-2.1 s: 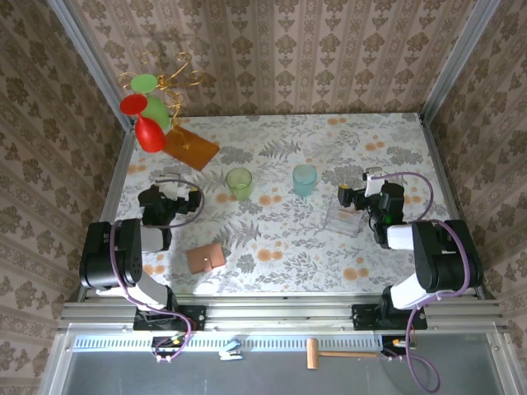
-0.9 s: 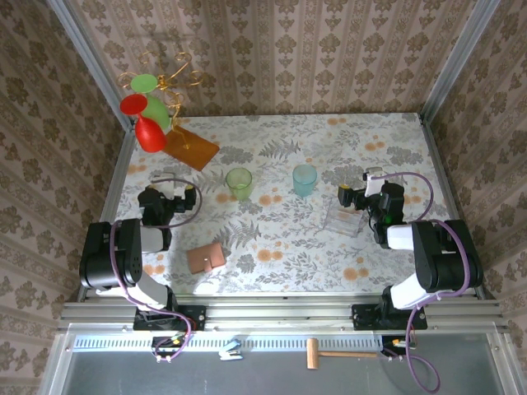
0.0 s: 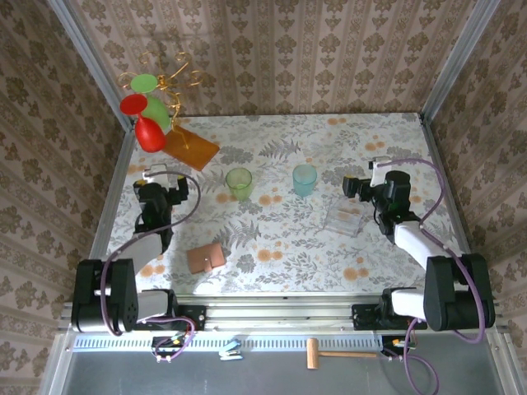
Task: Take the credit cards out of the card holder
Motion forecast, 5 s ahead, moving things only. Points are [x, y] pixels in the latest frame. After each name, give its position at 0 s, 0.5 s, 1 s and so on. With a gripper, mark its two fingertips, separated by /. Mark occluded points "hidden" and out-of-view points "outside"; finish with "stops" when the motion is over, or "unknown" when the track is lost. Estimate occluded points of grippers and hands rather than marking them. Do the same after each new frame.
clear plastic tray: [343, 217] [343, 217] [343, 217] [343, 217] [343, 217] [343, 217] [338, 216] [309, 206] [278, 196] [272, 195] [273, 198]
robot's left gripper: [147, 180]/[177, 176] [154, 174]/[184, 168] [166, 188]/[196, 184] [158, 189]/[188, 185] [157, 189]/[186, 185] [156, 189]/[185, 185] [156, 189]/[184, 184] [155, 189]/[184, 184] stops
robot's right gripper: [348, 176]/[376, 174] [358, 188]/[382, 194] [364, 208]/[376, 213] [363, 214]/[369, 217] [360, 211]/[366, 213] [359, 211]/[362, 212] [355, 212]/[356, 212] [317, 195]/[317, 195] [286, 187]/[286, 187] stops

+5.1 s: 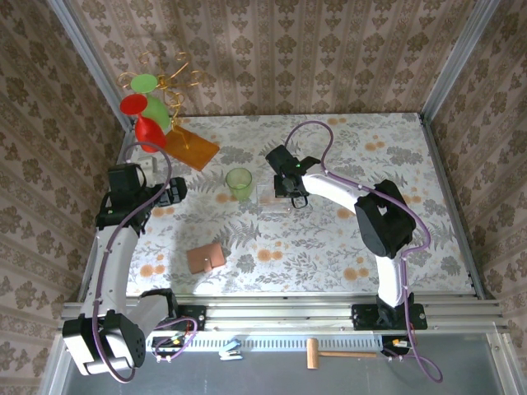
tan leather card holder: [206, 258] [206, 258] [206, 258] [206, 258] [206, 258] [212, 261] [216, 264] [215, 264] [216, 264] [219, 261] [237, 251]
robot's left gripper: [151, 189]/[180, 184] [151, 189]/[180, 184] [151, 189]/[180, 184] [159, 193]/[187, 187] [190, 236]/[214, 227] [197, 253]/[222, 243] [200, 271]/[227, 264] [204, 264]/[232, 262] [205, 266]/[232, 266] [207, 265]/[230, 265] [227, 251]/[250, 253]
robot's right gripper: [288, 189]/[289, 189] [288, 192]/[291, 192] [286, 191]/[290, 191] [270, 196]/[275, 196] [269, 213]/[275, 212] [272, 218]/[278, 217] [274, 220]/[280, 219] [278, 222]/[284, 221] [282, 222]/[289, 222] [290, 219]/[297, 218] [313, 214]/[321, 214]

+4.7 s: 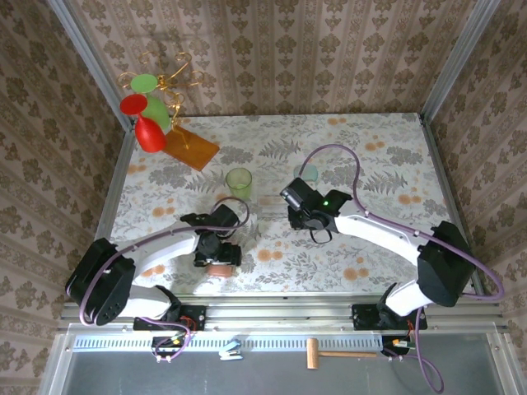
tan leather card holder: [221, 259] [248, 245] [266, 240] [270, 242] stops
robot's left gripper: [211, 261]/[234, 262] [240, 245]/[262, 247] [254, 241]/[279, 242] [257, 244]/[283, 243] [251, 236]/[267, 230] [242, 234]/[254, 226] [236, 235]/[248, 227] stops
robot's right gripper: [297, 216]/[305, 216] [321, 214]/[330, 215] [328, 218]/[337, 218] [321, 224]/[330, 224] [298, 228]/[308, 224] [277, 246]/[280, 234] [275, 244]/[273, 232] [277, 243]/[274, 231] [275, 242]/[272, 230] [273, 242]/[272, 235] [272, 240]/[272, 237]

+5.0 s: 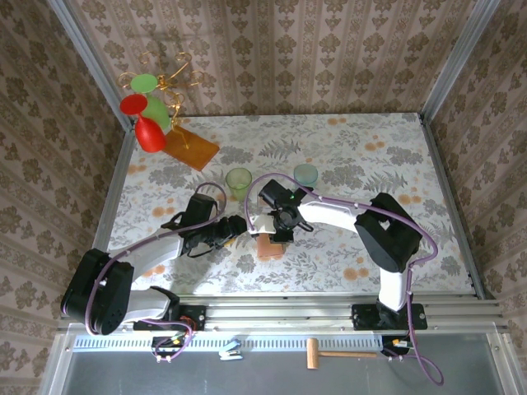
robot's left gripper: [235, 237]/[247, 229] [237, 237]/[249, 228] [242, 234]/[253, 225] [234, 228]/[245, 219] [231, 228]/[242, 218] [232, 230]/[242, 220] [232, 230]/[242, 220] [232, 232]/[243, 222] [234, 232]/[245, 223] [236, 229]/[247, 220] [233, 223]/[245, 214]
robot's right gripper: [272, 240]/[272, 237] [267, 245]/[267, 243] [266, 249]/[268, 237] [266, 229]/[281, 224] [265, 235]/[284, 234] [267, 241]/[285, 239] [268, 243]/[285, 241] [278, 244]/[285, 244] [282, 243]/[282, 243] [280, 233]/[280, 233] [268, 226]/[268, 226]

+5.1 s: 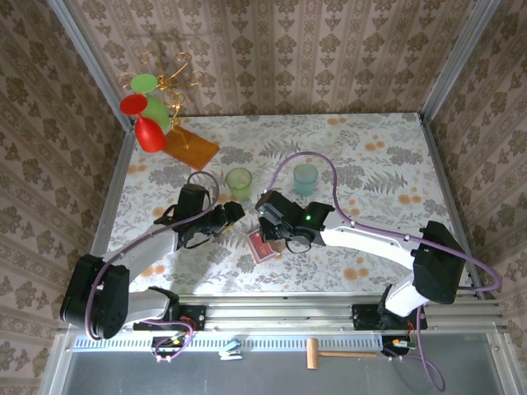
tan leather card holder: [265, 244] [263, 243] [272, 240] [280, 237] [274, 239] [259, 243] [266, 243] [270, 244] stops
robot's left gripper: [233, 222]/[244, 213] [235, 226]/[246, 217] [240, 223]/[252, 215] [257, 225]/[268, 219] [257, 225]/[266, 220] [252, 225]/[259, 220] [261, 232]/[268, 227] [274, 233]/[281, 230] [281, 231]/[287, 228] stops
robot's right gripper: [267, 225]/[267, 225] [265, 221]/[265, 221] [286, 220]/[286, 220] [293, 223]/[293, 223] [273, 225]/[274, 225] [268, 228]/[268, 228] [291, 230]/[291, 230] [303, 237]/[303, 237] [303, 237]/[306, 238] [299, 226]/[305, 227] [282, 238]/[286, 238]

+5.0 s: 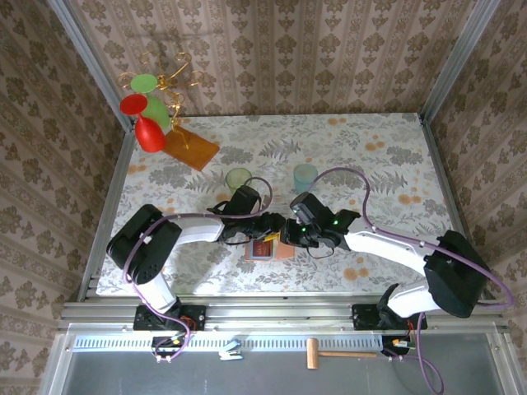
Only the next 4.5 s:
robot's left gripper: [278, 234]/[287, 229] [268, 226]/[287, 216] [243, 224]/[266, 215] [243, 238]/[255, 231] [247, 239]/[253, 235] [250, 239]/[251, 238] [249, 242]/[249, 242] [249, 243]/[249, 243] [248, 242]/[248, 242] [260, 229]/[260, 229]

